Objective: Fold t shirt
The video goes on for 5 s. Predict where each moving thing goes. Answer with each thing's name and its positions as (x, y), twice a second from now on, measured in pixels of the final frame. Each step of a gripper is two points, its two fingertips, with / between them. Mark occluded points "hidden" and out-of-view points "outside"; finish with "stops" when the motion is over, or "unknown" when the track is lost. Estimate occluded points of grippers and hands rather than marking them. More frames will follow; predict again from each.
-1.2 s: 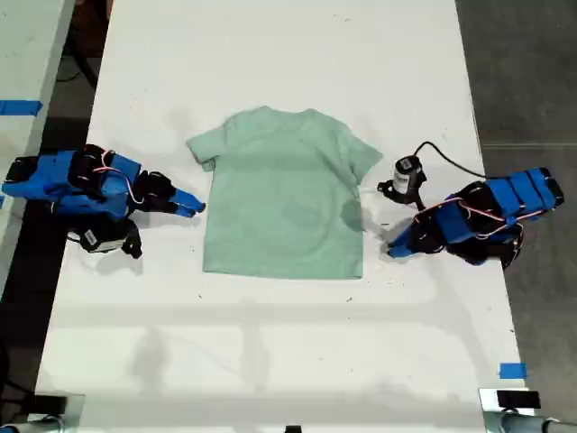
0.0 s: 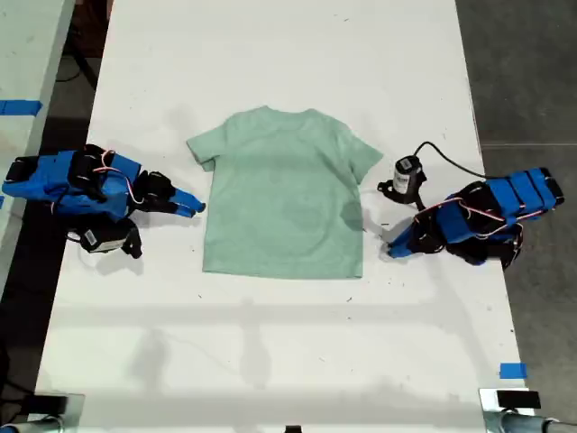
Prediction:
robot's left gripper: (195, 216)/(199, 213) (195, 215)/(199, 212) (198, 193)/(204, 188) (197, 183)/(204, 176) stops
robot's right gripper: (392, 249)/(391, 252) (391, 243)/(388, 244) (383, 223)/(382, 222) (401, 153)/(379, 146) (382, 155)/(366, 146) (381, 165)/(375, 162) (365, 141)/(363, 140) (314, 133)/(313, 132) (288, 168)/(280, 167) (326, 127)/(302, 117) (396, 193)/(392, 191)

